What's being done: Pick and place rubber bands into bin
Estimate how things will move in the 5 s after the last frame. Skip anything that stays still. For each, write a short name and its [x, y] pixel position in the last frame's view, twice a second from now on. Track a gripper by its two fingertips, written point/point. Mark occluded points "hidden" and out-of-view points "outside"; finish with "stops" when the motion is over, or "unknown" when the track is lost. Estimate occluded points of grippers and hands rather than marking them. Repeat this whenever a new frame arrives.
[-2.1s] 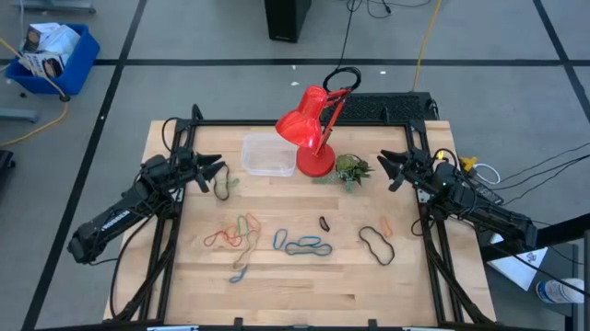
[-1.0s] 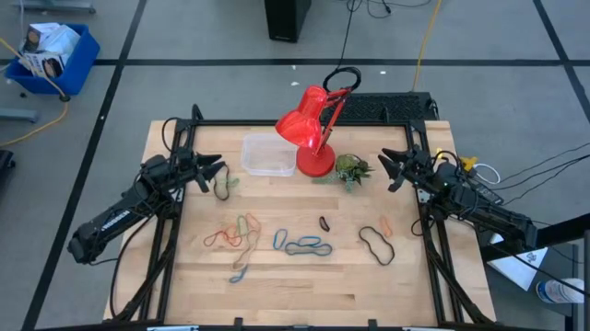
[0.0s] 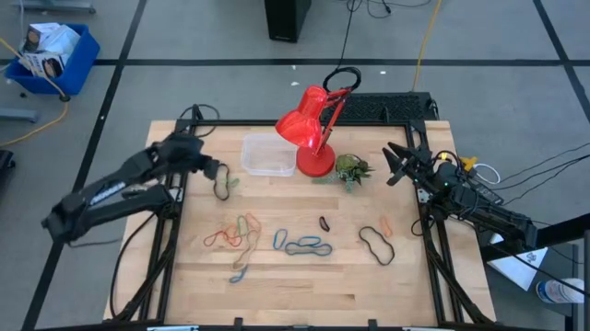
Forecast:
black rubber band: [221, 182] [221, 182] [221, 182] [221, 182] [221, 182] [221, 179] [220, 173] [217, 156] [230, 138] [254, 136] [271, 143]
small green rubber band: [231, 185] [231, 185] [231, 185] [231, 185] [231, 185] [231, 183] [230, 180] [230, 175] stops
robot's left gripper: [212, 158]/[219, 162] [208, 161]/[217, 165] [206, 164]/[216, 168] [209, 168]/[218, 171] [209, 172]/[218, 175] [216, 173]/[216, 173] [215, 164]/[215, 164] [208, 136]/[208, 136] [218, 116]/[218, 116] [256, 119]/[256, 120] [274, 137]/[274, 137]

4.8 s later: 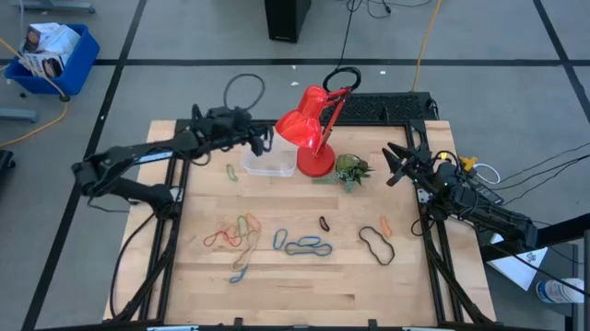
black rubber band: [267, 139] [277, 150] [277, 154] stops
robot's left gripper: [269, 128]/[269, 129] [276, 143]/[276, 143] [276, 150]/[276, 150] [275, 149]/[277, 151] [276, 148]/[278, 150] [275, 137]/[280, 143] [262, 132]/[267, 139] [234, 144]/[242, 146] [219, 148]/[228, 150] [220, 160]/[229, 163] [221, 164]/[230, 167]

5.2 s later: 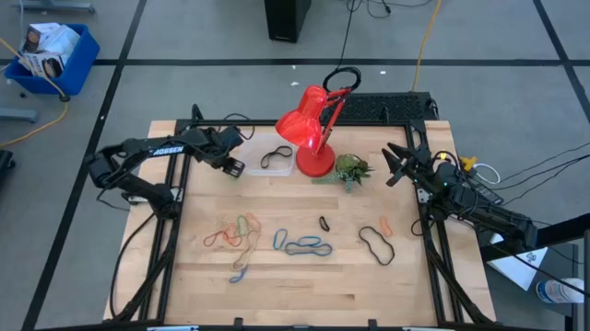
robot's left gripper: [221, 163]/[229, 167] [223, 159]/[229, 166] [225, 157]/[229, 166] [225, 158]/[229, 166] [226, 161]/[230, 170] [226, 162]/[230, 170] [229, 168]/[229, 169] [231, 164]/[231, 164] [231, 156]/[232, 156] [227, 150]/[230, 154] [224, 148]/[232, 157]

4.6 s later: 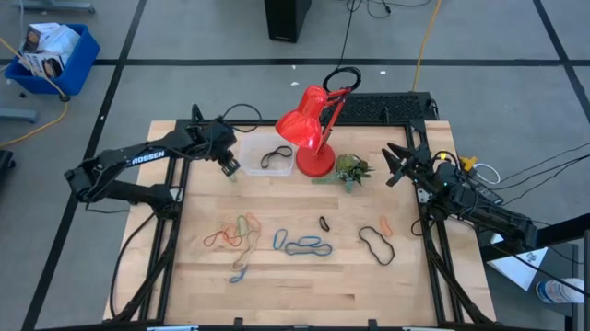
robot's left gripper: [227, 150]/[231, 155] [224, 149]/[232, 157] [223, 157]/[228, 164] [227, 161]/[231, 168] [230, 159]/[233, 166] [228, 165]/[231, 172] [227, 167]/[232, 173] [230, 171]/[231, 171] [230, 167]/[230, 167] [231, 154]/[231, 154] [249, 136]/[249, 136]

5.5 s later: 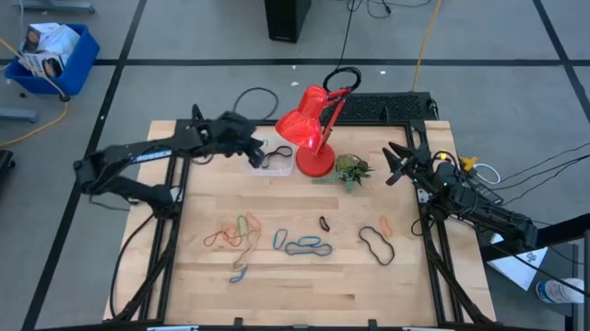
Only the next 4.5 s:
small green rubber band: [265, 144] hidden hidden hidden hidden [271, 163] stops
robot's left gripper: [262, 143]/[262, 143] [267, 153]/[267, 153] [269, 154]/[269, 155] [268, 153]/[272, 157] [271, 149]/[275, 156] [265, 175]/[266, 185] [267, 196]/[266, 206] [263, 207]/[261, 216] [259, 211]/[256, 220] [257, 215]/[254, 224]

